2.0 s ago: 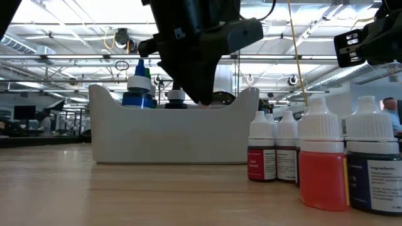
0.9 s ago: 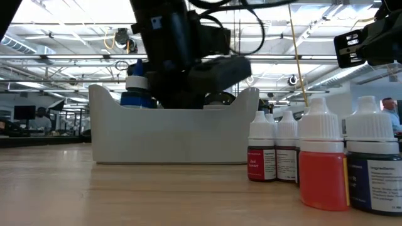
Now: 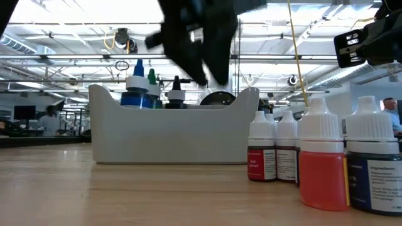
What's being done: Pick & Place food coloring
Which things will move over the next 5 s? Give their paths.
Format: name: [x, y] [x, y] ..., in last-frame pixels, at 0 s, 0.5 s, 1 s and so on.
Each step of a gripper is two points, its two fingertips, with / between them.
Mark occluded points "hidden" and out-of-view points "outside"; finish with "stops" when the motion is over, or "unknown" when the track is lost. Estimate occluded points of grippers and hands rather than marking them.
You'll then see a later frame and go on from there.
robot's left gripper: [205, 91]/[223, 93] outside outside outside outside [103, 13]/[103, 12] [112, 21]/[111, 20] [113, 30]/[113, 30] [112, 33]/[112, 32] [110, 38]/[110, 38] [110, 40]/[110, 39]
robot's right gripper: [362, 56]/[362, 56] [362, 56]/[362, 56] [361, 57]/[361, 57] [361, 55]/[361, 55] [359, 47]/[359, 47] [351, 26]/[351, 26] [294, 10]/[294, 10] outside outside/[263, 4] [335, 18]/[285, 45] [251, 75]/[229, 84]

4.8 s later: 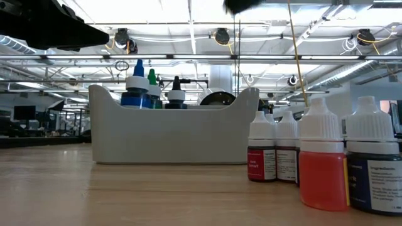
red-label food coloring bottle: [261, 148] [261, 148] [261, 148] [261, 148] [261, 148] [261, 148] [261, 148] [261, 148] [261, 148] [261, 148] [252, 132]
robot's left gripper: [110, 38]/[110, 38] [109, 46]/[108, 46] [111, 47]/[110, 47] [112, 49]/[111, 49] stops
robot's right gripper: [267, 2]/[241, 24] [252, 105]/[229, 109] [242, 94]/[227, 97] [236, 120]/[221, 119] [269, 126]/[240, 125] [256, 127]/[234, 125] [259, 151]/[238, 145] [270, 153]/[250, 147] [268, 153]/[250, 147] [269, 174]/[255, 168] [269, 173]/[261, 170]

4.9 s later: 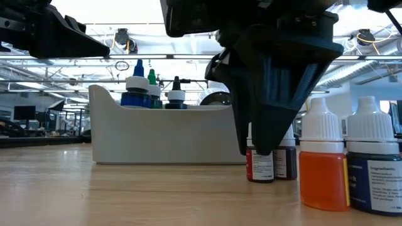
red-label food coloring bottle: [260, 148] [221, 67] [202, 63] [194, 99] hidden hidden hidden hidden hidden hidden hidden
robot's left gripper: [111, 51]/[111, 51] [111, 51]/[111, 51] [111, 52]/[111, 52] [105, 55]/[105, 55] [105, 56]/[104, 56] [105, 57]/[104, 56] [105, 57]/[105, 57] [105, 56]/[104, 56] [106, 52]/[105, 52] [105, 52]/[104, 52] outside
robot's right gripper: [271, 174]/[260, 170] [241, 104]/[236, 108] [204, 75]/[202, 77] [197, 110]/[195, 110] [197, 130]/[194, 129] [201, 144]/[198, 142] [202, 123]/[198, 121] outside outside [289, 13]/[289, 13] [313, 2]/[313, 2]

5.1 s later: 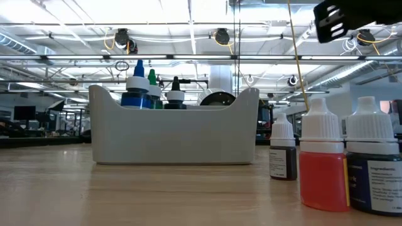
robot's left gripper: outside outside [293, 66]/[290, 63] [300, 86]/[283, 82] [325, 60]/[342, 23] [339, 33]/outside [319, 27]/outside [285, 54]/[353, 5] [285, 124]/[339, 113] [297, 118]/[352, 106] [305, 117]/[362, 103]
robot's right gripper: [325, 2]/[324, 2] outside outside outside outside outside outside outside outside outside outside

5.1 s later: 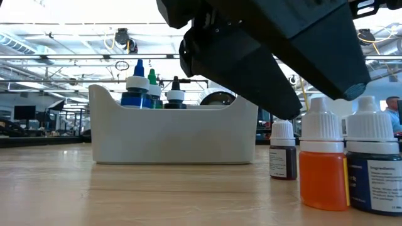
orange food coloring bottle: [323, 156] [323, 156] [323, 156] [322, 156] [313, 153] [263, 47] [235, 72] [224, 92] [220, 87] [212, 88] [213, 94]
robot's left gripper: [305, 117]/[362, 103] [312, 134]/[377, 126] [306, 136]/[364, 133] [312, 136]/[350, 134] [325, 135]/[339, 135] [277, 18]/[284, 9] [228, 68]/[230, 69] [228, 92]/[230, 94] [213, 74]/[216, 75] [209, 87]/[211, 86] [220, 92]/[223, 91]

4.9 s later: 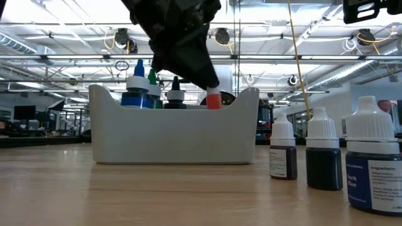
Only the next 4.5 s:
robot's left gripper: [216, 88]/[219, 87] [216, 111]/[220, 110] [216, 115]/[219, 114] [226, 100]/[230, 99] [221, 115]/[225, 115] [221, 119]/[225, 119] [218, 127]/[221, 128] [221, 112]/[231, 112] outside outside

